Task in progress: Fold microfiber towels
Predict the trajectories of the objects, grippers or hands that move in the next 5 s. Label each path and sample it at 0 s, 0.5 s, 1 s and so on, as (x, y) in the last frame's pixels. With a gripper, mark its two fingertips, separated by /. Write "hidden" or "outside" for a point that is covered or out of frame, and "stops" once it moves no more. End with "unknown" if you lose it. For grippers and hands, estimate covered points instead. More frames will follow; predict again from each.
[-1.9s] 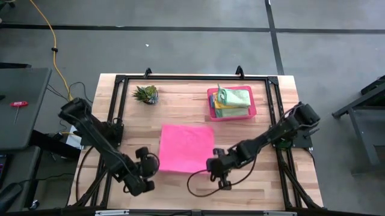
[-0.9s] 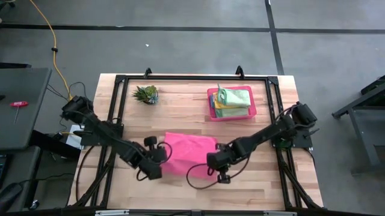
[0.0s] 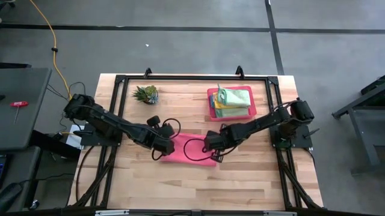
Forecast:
robot's left gripper: (168, 132)/(168, 132) (169, 130)/(169, 130) (168, 131)/(168, 131) (168, 130)/(168, 130) (166, 127)/(168, 129) (165, 127)/(167, 131) (167, 136)/(169, 141) (169, 131)/(170, 134) (169, 128)/(170, 131) stops
robot's right gripper: (217, 145)/(217, 145) (217, 143)/(217, 143) (218, 139)/(218, 139) (218, 139)/(218, 139) (217, 138)/(217, 138) (215, 137)/(217, 133) (226, 146)/(228, 141) (219, 147)/(221, 143) (219, 142)/(221, 138) stops

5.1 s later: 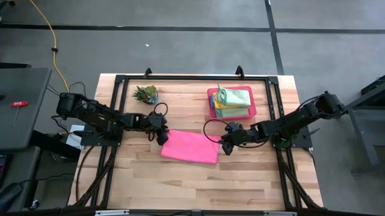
pink microfiber towel: (190, 147) (189, 147) (188, 147) (186, 147) (184, 146) stops
robot's left gripper: (168, 128)/(169, 131) (169, 129)/(169, 129) (166, 131)/(166, 131) (160, 131)/(160, 131) (158, 134)/(158, 134) (155, 131)/(156, 133) (158, 132)/(161, 138) (161, 150)/(162, 156) (161, 156)/(161, 157) (160, 156)/(160, 157) (160, 153)/(160, 159)
robot's right gripper: (218, 142)/(221, 138) (219, 142)/(221, 138) (219, 141)/(222, 137) (219, 141)/(222, 137) (219, 140)/(222, 136) (219, 140)/(222, 136) (219, 140)/(222, 136) (213, 146)/(215, 142) (207, 151)/(208, 147) (199, 153)/(200, 148) (204, 147)/(205, 144)

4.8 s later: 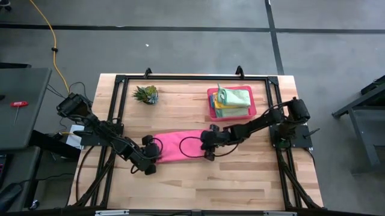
pink microfiber towel: (182, 146) (183, 146) (188, 147) (192, 148) (192, 148) (192, 148) (192, 148) (192, 150) (190, 156) stops
robot's left gripper: (160, 154)/(160, 158) (160, 152)/(160, 159) (161, 148)/(161, 155) (166, 152)/(164, 159) (170, 157)/(168, 164) (166, 158)/(165, 165) (165, 161)/(165, 163) (165, 162)/(165, 162) (160, 169)/(160, 169) (161, 166)/(161, 166) (165, 156)/(165, 156)
robot's right gripper: (201, 147)/(202, 143) (209, 146)/(209, 145) (217, 149)/(218, 148) (216, 152)/(216, 148) (217, 160)/(217, 152) (217, 159)/(217, 151) (217, 166)/(215, 158) (217, 165)/(216, 160) (217, 167)/(217, 167) (215, 165)/(215, 165) (218, 158)/(218, 158)

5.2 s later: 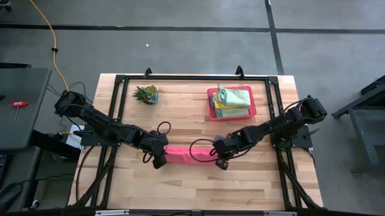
robot's left gripper: (166, 154)/(166, 154) (166, 150)/(166, 150) (167, 148)/(167, 149) (164, 145)/(165, 147) (162, 138)/(164, 144) (164, 145)/(164, 152) (165, 149)/(165, 149) (166, 149)/(166, 149) (165, 149)/(165, 149) (166, 151)/(166, 151) (152, 147)/(152, 147)
robot's right gripper: (219, 156)/(219, 156) (220, 154)/(220, 154) (220, 153)/(220, 153) (220, 152)/(222, 149) (223, 152)/(227, 146) (227, 160)/(229, 154) (215, 160)/(215, 159) (213, 157)/(213, 157) (218, 151)/(218, 151) (229, 147)/(229, 147) (227, 154)/(227, 154)

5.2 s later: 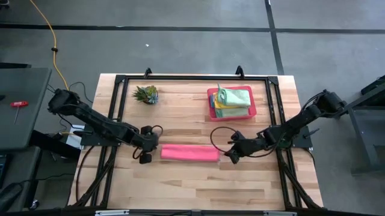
pink microfiber towel: (190, 152) (190, 152) (189, 152) (188, 152) (188, 151) (203, 149) (212, 148) (211, 150) (210, 150) (207, 150) (205, 150)
robot's left gripper: (155, 149)/(155, 149) (157, 149)/(157, 149) (157, 149)/(157, 149) (158, 149)/(158, 149) (161, 148)/(161, 148) (171, 152)/(171, 152) (185, 157)/(185, 157) (180, 157)/(180, 157) (184, 148)/(184, 148) (187, 151)/(187, 151) (190, 154)/(190, 154)
robot's right gripper: (224, 154)/(224, 154) (219, 153)/(223, 153) (212, 156)/(219, 157) (208, 154)/(214, 155) (212, 153)/(212, 153) (231, 146)/(231, 146) (231, 145)/(231, 145) (232, 148)/(232, 148) (230, 148)/(230, 148) (222, 150)/(222, 150) (209, 151)/(209, 151)

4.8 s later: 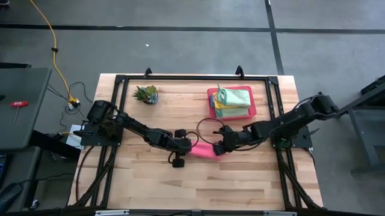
robot's left gripper: (188, 153)/(188, 153) (191, 154)/(191, 154) (190, 153)/(190, 153) (190, 153)/(190, 153) (189, 153)/(189, 153) (190, 153)/(190, 153) (190, 153)/(190, 153) (191, 152)/(191, 152) (191, 150)/(191, 150) (188, 143)/(188, 143) (201, 138)/(201, 138)
robot's right gripper: (215, 150)/(215, 150) (202, 151)/(202, 151) (196, 150)/(196, 150) (193, 145)/(198, 143) (216, 142)/(222, 136) (231, 151)/(232, 150) (216, 155)/(216, 155) (214, 148)/(214, 148) (208, 149)/(208, 149) (205, 151)/(205, 151) (203, 150)/(203, 150)

